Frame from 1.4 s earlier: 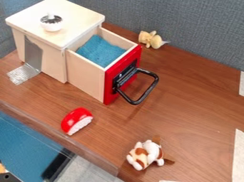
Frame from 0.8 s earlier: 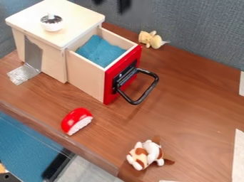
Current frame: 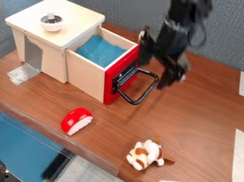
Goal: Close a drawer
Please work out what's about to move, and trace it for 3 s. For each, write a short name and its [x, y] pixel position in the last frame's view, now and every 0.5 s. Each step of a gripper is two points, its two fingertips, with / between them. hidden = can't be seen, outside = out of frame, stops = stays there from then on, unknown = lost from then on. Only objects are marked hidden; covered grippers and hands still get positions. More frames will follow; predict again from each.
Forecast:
wooden drawer with red front: [104, 65] [104, 65] [104, 65] [104, 65] [102, 63] [86, 53] [74, 47]
black robot gripper: [141, 65]/[159, 88] [133, 79]/[152, 102] [140, 85]/[156, 104] [146, 88]/[154, 96] [144, 87]/[149, 91] [127, 72]/[132, 75] [115, 58]/[119, 62]

